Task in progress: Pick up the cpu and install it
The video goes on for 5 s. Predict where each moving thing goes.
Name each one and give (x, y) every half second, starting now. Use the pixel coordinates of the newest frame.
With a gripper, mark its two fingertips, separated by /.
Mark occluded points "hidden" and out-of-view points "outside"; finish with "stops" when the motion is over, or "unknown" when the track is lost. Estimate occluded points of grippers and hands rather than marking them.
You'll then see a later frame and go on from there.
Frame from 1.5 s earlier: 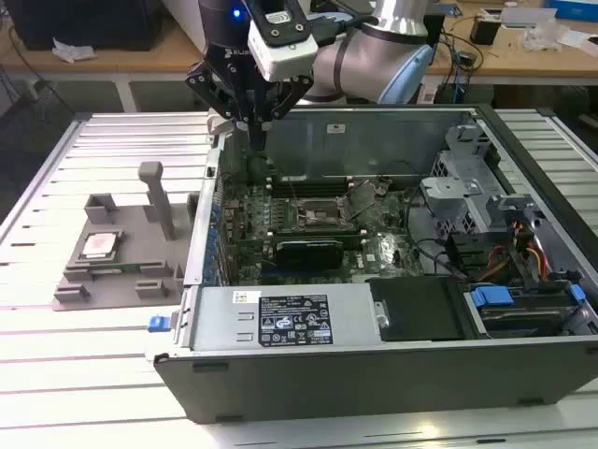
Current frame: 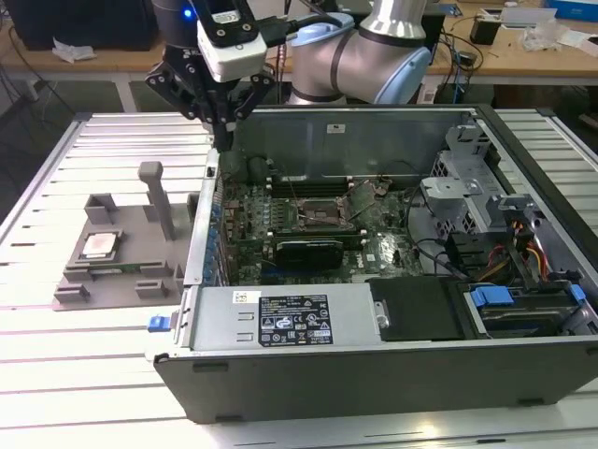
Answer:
gripper: (227, 145)/(226, 145) (218, 145)/(218, 145) (205, 145)/(204, 145) (193, 145)/(192, 145) (183, 145)/(183, 145) (172, 145)/(171, 145) (161, 146)/(160, 146) (151, 146)/(150, 146) (144, 146)/(143, 146) (138, 146)/(137, 146) (130, 146)/(129, 146)

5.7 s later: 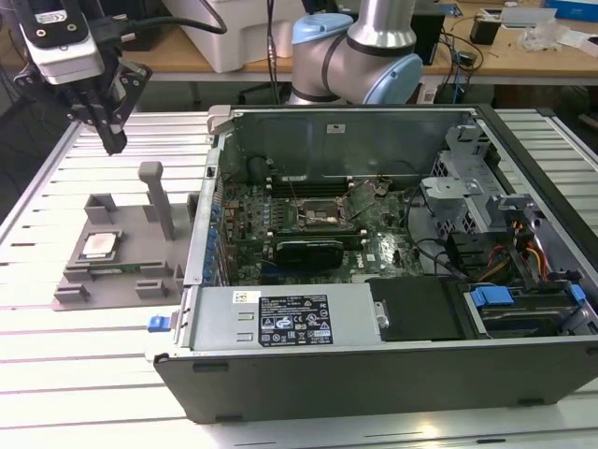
gripper: (118, 146)/(117, 146) (110, 146)/(110, 146) (102, 147)/(102, 147) (88, 147)/(88, 147) (73, 147)/(72, 147) (64, 147)/(63, 147) (58, 148)/(57, 148) (51, 148)/(51, 148) stops

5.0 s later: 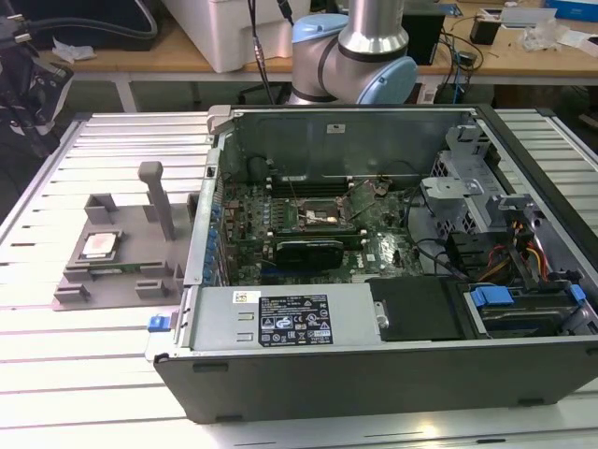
gripper: (49, 148)/(48, 148) (57, 148)/(40, 148) (67, 147)/(28, 146) (69, 146)/(25, 145) (72, 148)/(27, 147) (75, 154)/(32, 153) (77, 158)/(34, 157) (79, 161)/(36, 160) (81, 165)/(38, 164) (82, 168)/(40, 167) (83, 170)/(41, 170)

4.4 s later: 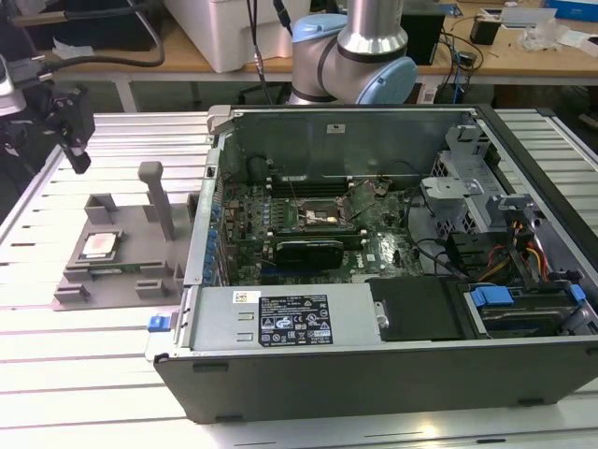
gripper: (82, 168)/(40, 167) (83, 170)/(41, 169) (84, 172)/(42, 171) (85, 174)/(44, 174) (86, 177)/(45, 176) (87, 179)/(46, 178) (88, 181)/(47, 180) (89, 183)/(49, 182) (91, 188)/(51, 187) (93, 191)/(54, 191) (94, 194)/(55, 193)

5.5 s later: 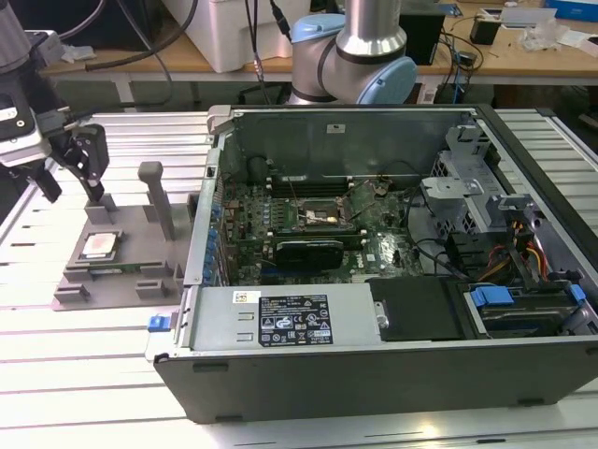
gripper: (96, 196)/(56, 195) (97, 198)/(58, 197) (98, 200)/(59, 199) (99, 202)/(60, 201) (100, 204)/(61, 203) (101, 206)/(63, 205) (102, 207)/(64, 207) (103, 208)/(65, 208) (104, 210)/(66, 209) (106, 212)/(69, 212) (106, 215)/(67, 217)

